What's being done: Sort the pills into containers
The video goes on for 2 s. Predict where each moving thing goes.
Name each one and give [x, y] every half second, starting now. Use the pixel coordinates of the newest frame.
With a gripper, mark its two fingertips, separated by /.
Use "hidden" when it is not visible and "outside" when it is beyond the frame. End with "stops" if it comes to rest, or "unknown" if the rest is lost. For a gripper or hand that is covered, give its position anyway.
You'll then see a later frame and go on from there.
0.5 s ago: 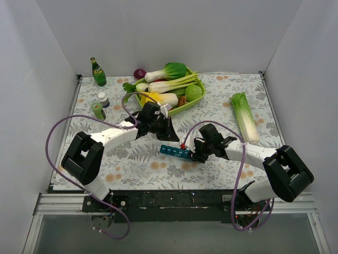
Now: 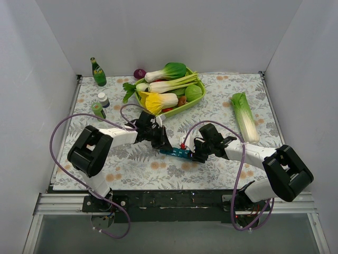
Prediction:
robot's left gripper: [172, 149]/[173, 149] [171, 149]/[172, 149] [169, 139]/[172, 138] [147, 120]/[161, 122] [135, 123]/[150, 126]
robot's right gripper: [192, 160]/[193, 152] [192, 160]/[193, 152] [193, 166]/[194, 150] [195, 142]/[201, 125] [214, 108]/[231, 98]

